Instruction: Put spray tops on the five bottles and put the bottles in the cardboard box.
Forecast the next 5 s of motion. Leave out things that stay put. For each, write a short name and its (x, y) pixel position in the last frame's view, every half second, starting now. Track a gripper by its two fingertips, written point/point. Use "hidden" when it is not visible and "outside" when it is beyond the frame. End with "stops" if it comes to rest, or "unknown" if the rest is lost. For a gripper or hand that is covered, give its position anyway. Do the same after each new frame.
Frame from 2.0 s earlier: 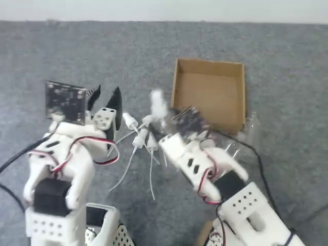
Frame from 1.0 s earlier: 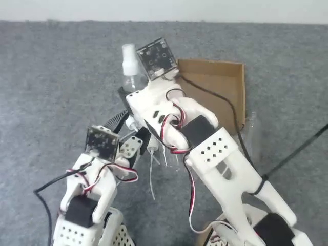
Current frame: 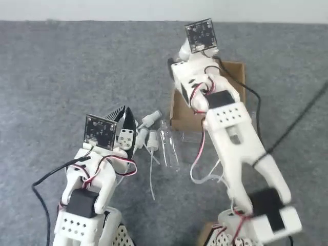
white spray top with tube: (186, 53) (192, 52) (195, 52) hidden hidden hidden hidden hidden (192, 55) stops
right gripper: (170, 59)/(194, 54) (178, 58)/(200, 55) (182, 59)/(204, 56) (182, 62)/(203, 59) (181, 66)/(202, 62) (180, 63)/(202, 60) (178, 52)/(202, 50) (210, 73)/(234, 71) (242, 94)/(265, 92) (248, 116)/(270, 114) (248, 138)/(268, 136)

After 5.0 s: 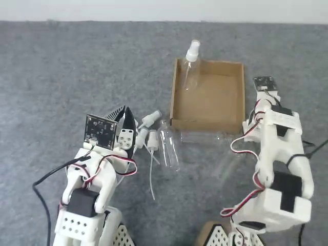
white spray top with tube: (136, 129) (136, 129) (136, 129) (136, 129) (136, 129) (136, 129) (136, 129) (136, 130) (136, 130) (133, 131) (128, 134)
left gripper: (125, 106)/(128, 107) (125, 106)/(128, 107) (125, 106)/(128, 107) (126, 107)/(129, 108) (126, 107)/(129, 108) (126, 107)/(129, 108) (117, 102)/(129, 103) (118, 108)/(131, 107) (120, 116)/(134, 115) (122, 120)/(134, 119) (123, 121)/(132, 121)
right gripper: (248, 138)/(268, 136) (263, 148)/(281, 148) (278, 158)/(295, 160) (291, 153)/(306, 156) (283, 152)/(300, 155) (285, 148)/(302, 152) (277, 147)/(294, 151) (274, 151)/(291, 155) (272, 156)/(289, 160) stops

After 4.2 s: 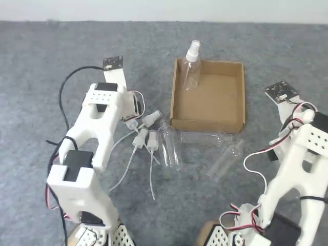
white spray top with tube: (136, 130) (131, 132) (126, 134) (117, 118) (99, 92) (79, 76) (75, 69) (92, 71) (98, 71) (107, 78) (119, 96)
left gripper: (121, 119)/(135, 118) (122, 120)/(133, 120) (124, 122)/(131, 122) (115, 101)/(122, 101) (93, 74)/(106, 73) (68, 61)/(88, 57) (62, 54)/(83, 48) (80, 55)/(99, 50) (87, 55)/(104, 51) (97, 63)/(114, 59) (110, 82)/(126, 80)
right gripper: (271, 158)/(288, 162) (271, 158)/(288, 162) (271, 158)/(288, 162) (265, 145)/(282, 146) (209, 125)/(227, 117) (148, 133)/(165, 120) (126, 145)/(142, 128) (121, 146)/(136, 126) stops

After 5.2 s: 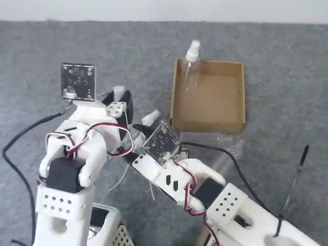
clear plastic bottle: (137, 144) (137, 139) (137, 138) (137, 138) (138, 137) (144, 131) (165, 103) (163, 84) (153, 101) (195, 78) (234, 68)
white spray top with tube: (122, 104) (127, 112) (129, 115) (129, 116) (130, 115) (138, 108) (164, 79) (163, 59) (151, 82) (197, 57) (239, 49)
left gripper: (113, 91)/(128, 90) (115, 91)/(133, 93) (101, 78)/(121, 81) (111, 87)/(128, 91) (107, 86)/(121, 90) (107, 93)/(121, 96) (106, 94)/(124, 98) (129, 108)/(160, 117) (133, 109)/(162, 120) stops
right gripper: (118, 147)/(133, 125) (121, 140)/(137, 120) (121, 138)/(137, 120) (121, 138)/(137, 120) (121, 137)/(138, 119) (127, 131)/(145, 114) (150, 100)/(172, 88) (149, 81)/(172, 71) (138, 100)/(159, 88) (180, 77)/(203, 68) (224, 55)/(247, 54)

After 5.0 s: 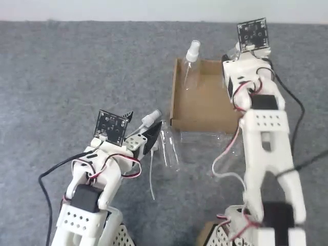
right gripper: (224, 55)/(247, 54) (220, 56)/(242, 56) (217, 57)/(240, 56) (219, 57)/(242, 56) (219, 57)/(245, 56) (220, 56)/(251, 54) (225, 46)/(259, 44) (233, 50)/(266, 48) (233, 112)/(264, 109) (229, 126)/(259, 124) (229, 141)/(258, 137)

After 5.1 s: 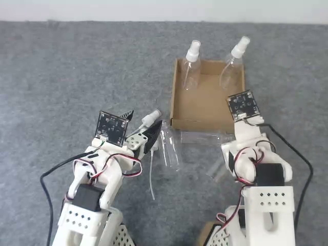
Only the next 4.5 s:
left gripper: (134, 110)/(162, 120) (134, 110)/(162, 120) (134, 110)/(162, 120) (123, 110)/(153, 118) (116, 107)/(146, 114) (110, 103)/(141, 109) (113, 106)/(140, 114) (123, 112)/(144, 123) (138, 114)/(153, 122) (140, 117)/(149, 122)
right gripper: (229, 143)/(257, 139) (228, 155)/(255, 152) (224, 159)/(248, 164) (220, 154)/(244, 158) (222, 153)/(245, 158) (224, 153)/(248, 158) (225, 153)/(249, 159) (225, 154)/(249, 160) (225, 155)/(248, 161) (224, 156)/(246, 163)

